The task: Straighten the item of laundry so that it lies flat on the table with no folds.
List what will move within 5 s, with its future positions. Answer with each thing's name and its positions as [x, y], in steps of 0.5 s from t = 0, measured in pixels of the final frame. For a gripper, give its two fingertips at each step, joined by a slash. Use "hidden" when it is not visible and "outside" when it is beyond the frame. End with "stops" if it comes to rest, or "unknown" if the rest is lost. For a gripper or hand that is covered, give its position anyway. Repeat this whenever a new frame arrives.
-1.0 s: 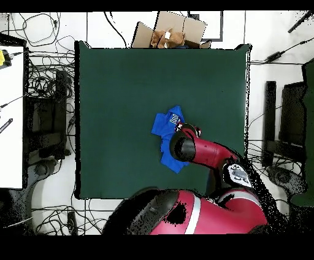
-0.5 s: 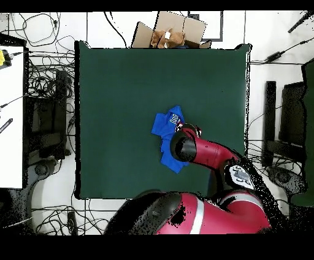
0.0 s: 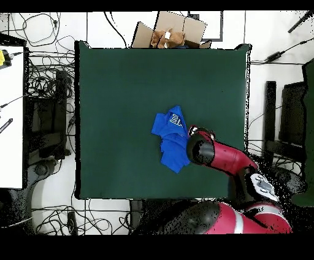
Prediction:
blue t-shirt: [173, 139] [173, 139] [173, 139] [173, 139] [172, 138] [172, 135] [171, 131] [170, 130] [171, 129] [199, 124] [217, 122]
gripper: [206, 130]/[206, 130] [210, 134]/[210, 134] [196, 130]/[196, 130] [185, 129]/[185, 129] [181, 124]/[181, 124] [175, 120]/[175, 120] [174, 117]/[174, 117] [174, 116]/[174, 116] [186, 114]/[186, 114] [225, 116]/[225, 116] [235, 115]/[235, 115]

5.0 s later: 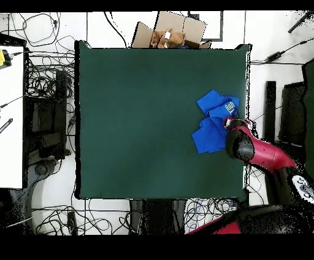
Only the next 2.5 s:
blue t-shirt: [217, 122] [217, 122] [216, 122] [205, 122] [197, 119] [200, 121]
gripper: [235, 115]/[235, 115] [235, 114]/[235, 114] [233, 114]/[233, 114] [214, 109]/[214, 109] [193, 109]/[193, 109] [205, 118]/[205, 118]

